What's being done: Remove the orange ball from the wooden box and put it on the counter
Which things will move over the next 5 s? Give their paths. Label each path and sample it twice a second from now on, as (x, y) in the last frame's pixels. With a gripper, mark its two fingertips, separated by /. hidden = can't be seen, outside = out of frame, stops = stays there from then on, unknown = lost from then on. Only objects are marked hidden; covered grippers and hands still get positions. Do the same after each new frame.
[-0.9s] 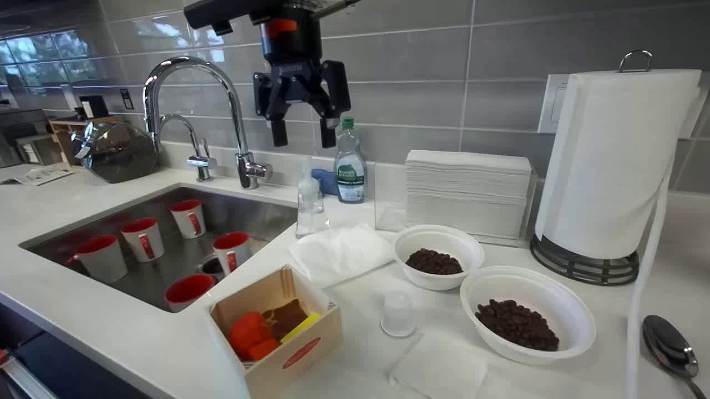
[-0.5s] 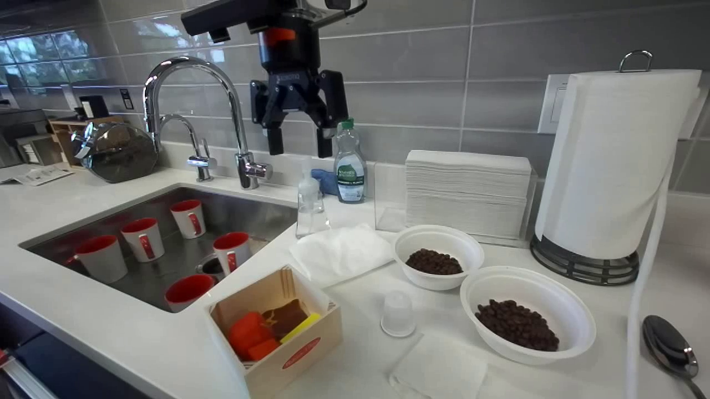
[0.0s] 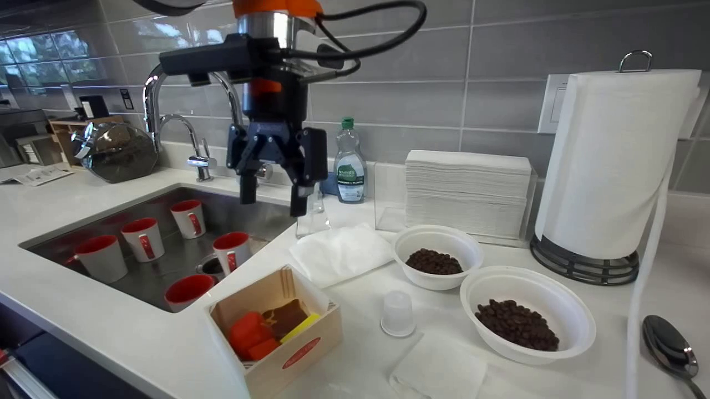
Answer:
orange ball: (251, 332) (251, 332) (251, 332) (252, 334) (253, 336) (255, 338) (258, 333) (276, 299) (304, 272) (339, 273) (365, 274)
gripper: (297, 216)/(250, 204) (278, 276)/(232, 257) (288, 308)/(244, 284) (278, 335)/(236, 307) (274, 346)/(237, 319) (267, 335)/(254, 327) (263, 330)/(258, 327) (278, 295)/(273, 293) (306, 248)/(301, 246) (346, 225)/(342, 223) (363, 238)/(341, 225)

